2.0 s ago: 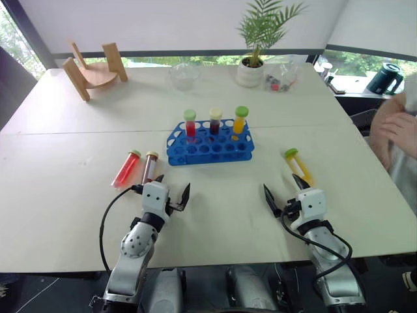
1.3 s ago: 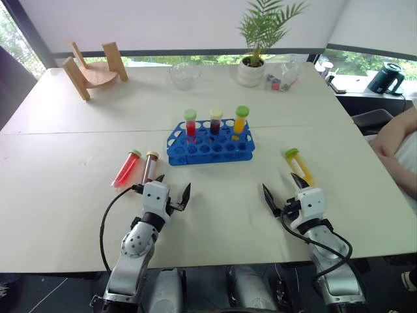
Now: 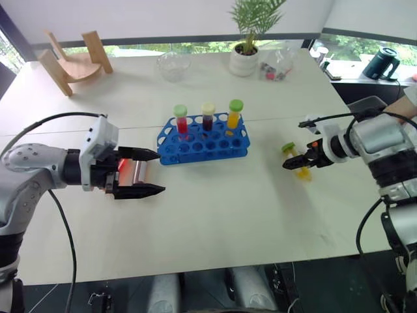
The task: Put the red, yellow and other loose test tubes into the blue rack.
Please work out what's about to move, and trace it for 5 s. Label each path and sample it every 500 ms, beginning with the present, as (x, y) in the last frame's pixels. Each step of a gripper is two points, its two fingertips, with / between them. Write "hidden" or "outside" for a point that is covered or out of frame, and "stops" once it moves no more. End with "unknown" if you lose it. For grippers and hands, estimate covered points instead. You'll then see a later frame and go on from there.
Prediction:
yellow test tube with green cap: (296, 162) (285, 149) (257, 128) (239, 120) (234, 123) (237, 134) (236, 136) (240, 136) stops
dark brown test tube with cream cap: (139, 171) (137, 172) (138, 171) (138, 172) (137, 173) (138, 171) (139, 171) (143, 170) (142, 169) (141, 168) (145, 157)
left gripper: (160, 156)/(166, 188) (158, 155)/(165, 187) (155, 148)/(165, 179) (157, 145)/(168, 176) (158, 146)/(171, 177) (159, 144)/(173, 173) (150, 149)/(161, 147) (145, 158)/(148, 156) (146, 161)/(149, 161) (147, 164)/(150, 168) (152, 156)/(153, 163)
right gripper: (282, 166)/(287, 162) (275, 150)/(282, 144) (248, 127)/(260, 119) (230, 116)/(246, 111) (226, 119)/(240, 114) (217, 134)/(243, 123) (250, 166)/(260, 136) (250, 174)/(244, 133) (250, 172)/(244, 131) (251, 171)/(246, 129) (251, 168)/(250, 127)

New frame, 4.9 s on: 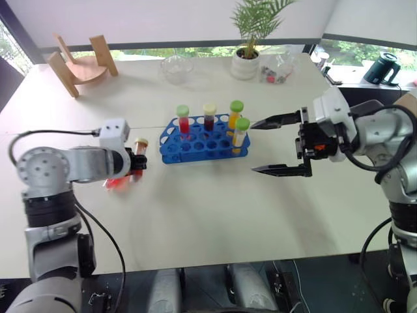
dark brown test tube with cream cap: (138, 160) (170, 145) (203, 130) (217, 123) (220, 126) (220, 131) (216, 139) stops
red test tube with green cap: (118, 170) (120, 168) (123, 167) (124, 166) (124, 166) (124, 166) (124, 166) (121, 167) (119, 168) (137, 151) (166, 122)
left gripper: (146, 160)/(147, 166) (174, 143)/(179, 149) (202, 127)/(211, 133) (214, 119)/(225, 125) (218, 121)/(229, 127) (217, 122)/(231, 132) (213, 123)/(235, 142) (175, 141)/(188, 153) (137, 160)/(142, 165) (146, 141)/(152, 144) (168, 104)/(177, 106)
right gripper: (251, 169)/(249, 128) (251, 166)/(255, 126) (252, 163)/(260, 123) (252, 164)/(264, 125) (254, 165)/(266, 125) (255, 165)/(268, 125) (256, 164)/(270, 125) (251, 164)/(262, 125) (245, 165)/(254, 125) (247, 164)/(256, 125) (249, 163)/(260, 123)

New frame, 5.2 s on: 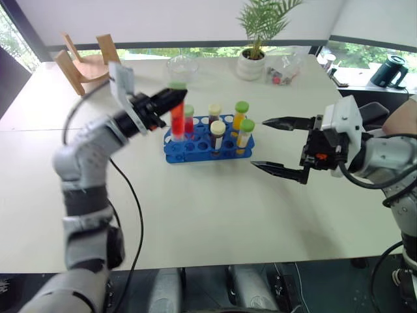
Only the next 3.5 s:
red test tube with green cap: (178, 111) (189, 125) (191, 126) (193, 127) (191, 129) (191, 130) (190, 135) (188, 140)
left gripper: (177, 89)/(188, 91) (184, 105)/(198, 108) (187, 108)/(201, 113) (187, 110)/(203, 116) (186, 112)/(201, 117) (185, 113)/(200, 119) (169, 129)/(184, 144) (154, 145)/(167, 169)
right gripper: (250, 162)/(262, 123) (250, 160)/(262, 121) (249, 161)/(261, 122) (248, 161)/(261, 122) (248, 161)/(261, 121) (248, 161)/(261, 121) (252, 164)/(265, 127) (257, 168)/(270, 132)

